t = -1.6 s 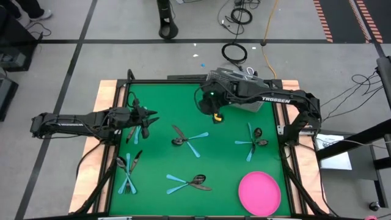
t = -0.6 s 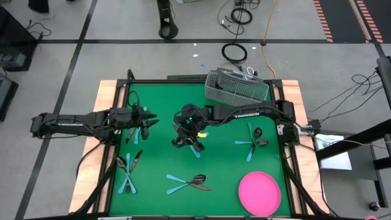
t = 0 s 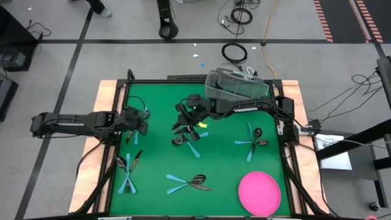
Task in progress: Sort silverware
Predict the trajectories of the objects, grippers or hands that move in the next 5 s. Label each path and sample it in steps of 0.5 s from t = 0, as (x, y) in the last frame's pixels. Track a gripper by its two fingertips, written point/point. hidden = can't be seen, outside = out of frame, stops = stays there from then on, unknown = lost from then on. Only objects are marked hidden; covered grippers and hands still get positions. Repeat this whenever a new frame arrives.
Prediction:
fork with blue handle: (138, 128) (138, 128) (138, 128) (138, 128) (138, 127) (137, 125) (140, 122) (151, 107) (155, 105) (157, 107) (161, 109)
robot's left gripper: (143, 122)/(146, 123) (135, 122)/(139, 124) (136, 121)/(140, 122) (137, 121)/(141, 123) (137, 121)/(142, 123) (139, 120)/(139, 120) (141, 117)/(141, 118) (152, 104)/(152, 104) (160, 104)/(160, 104) (156, 102)/(156, 102) (164, 108)/(164, 109)
robot's right gripper: (174, 134)/(172, 131) (174, 134)/(172, 130) (175, 134)/(173, 131) (175, 135)/(174, 131) (175, 135)/(174, 131) (175, 135)/(174, 131) (176, 135)/(175, 132) (177, 130)/(175, 126) (172, 120)/(171, 116) (169, 113)/(168, 110) (169, 115)/(167, 109)

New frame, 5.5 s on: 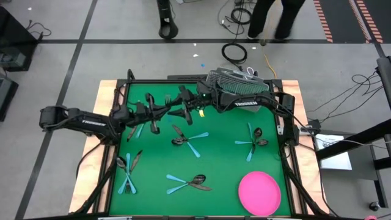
fork with blue handle: (169, 110) (169, 108) (170, 107) (184, 99) (218, 85) (219, 84) stops
robot's left gripper: (171, 107)/(171, 108) (171, 105)/(171, 105) (171, 103)/(172, 105) (170, 103)/(172, 108) (162, 100)/(164, 105) (162, 101)/(164, 106) (162, 101)/(164, 106) (162, 102)/(164, 106) (162, 102)/(164, 106) (165, 109)/(166, 114) (161, 126)/(162, 130)
robot's right gripper: (168, 112)/(167, 105) (167, 109)/(167, 109) (168, 107)/(168, 107) (180, 100)/(180, 100) (215, 78)/(215, 78) (222, 73)/(222, 73) (221, 76)/(221, 76) (219, 79)/(221, 78) (223, 77)/(224, 76) (215, 92)/(216, 89) (206, 109)/(207, 107)

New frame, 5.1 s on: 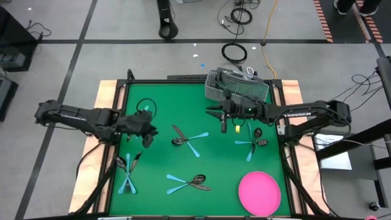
fork with blue handle: (128, 174) (128, 174) (128, 174) (128, 174) (128, 174) (128, 174) (128, 174) (128, 174) (128, 172) (130, 169) (137, 164)
robot's left gripper: (156, 130)/(158, 133) (130, 156)/(134, 158) (125, 166)/(129, 168) (127, 169)/(131, 172) (126, 169)/(130, 172) (126, 170)/(130, 172) (126, 171)/(130, 174) (126, 172)/(130, 174) (128, 173)/(129, 174) (134, 170)/(134, 170) (142, 163)/(143, 163)
robot's right gripper: (205, 111)/(205, 109) (205, 112)/(205, 109) (205, 118)/(205, 115) (206, 125)/(206, 122) stops

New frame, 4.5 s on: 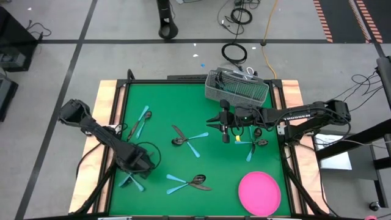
fork with blue handle: (130, 169) (137, 164) (143, 160) (159, 152) (181, 142) (187, 139) (189, 138) (192, 136) (192, 134) (192, 132) (193, 131)
robot's left gripper: (134, 170)/(134, 170) (142, 163)/(143, 163) (156, 151)/(156, 152) (170, 148)/(170, 149) (183, 142)/(183, 143) (189, 140)/(189, 140) (189, 140)/(189, 140) (190, 140)/(190, 140) (191, 138)/(191, 138) (192, 135)/(192, 135) (192, 134)/(192, 135)
robot's right gripper: (206, 125)/(206, 122) (206, 125)/(206, 122) (206, 125)/(206, 122) (205, 126)/(205, 123) (206, 145)/(205, 142) (198, 144)/(198, 143) (188, 143)/(187, 143) (186, 141)/(186, 141) (187, 138)/(186, 138) stops

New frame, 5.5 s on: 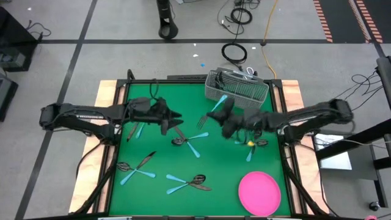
fork with blue handle: (212, 112) (223, 92) (223, 82) stops
robot's left gripper: (181, 115)/(183, 121) (172, 111)/(174, 118) (168, 110)/(169, 119) (168, 111)/(169, 120) (168, 111)/(169, 120) (168, 111)/(169, 120) (168, 112)/(169, 121) (168, 112)/(169, 121) (170, 114)/(170, 123) (171, 113)/(173, 121) (171, 113)/(173, 121)
robot's right gripper: (208, 113)/(208, 113) (216, 92)/(216, 92) (226, 73)/(226, 73) (224, 77)/(224, 77) (222, 80)/(224, 78) (223, 79)/(225, 76) (225, 81)/(228, 77) (227, 109)/(227, 104) (236, 121)/(234, 117) (247, 133)/(243, 130) (252, 137)/(248, 135)

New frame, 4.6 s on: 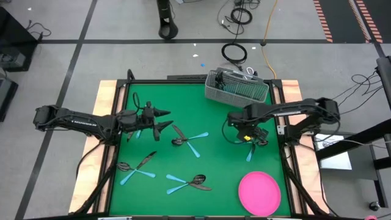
fork with blue handle: (252, 138) (252, 138) (252, 138) (252, 138) (251, 138) (248, 135) (227, 128) (224, 87) (225, 81) stops
robot's right gripper: (248, 134)/(244, 132) (253, 137)/(249, 135) (253, 139)/(249, 138) (251, 140)/(247, 139) (250, 140)/(249, 140) (246, 136)/(246, 136) (224, 136)/(224, 136) (218, 87)/(218, 87) (228, 80)/(228, 80) (228, 84)/(229, 83) (227, 84)/(230, 81)

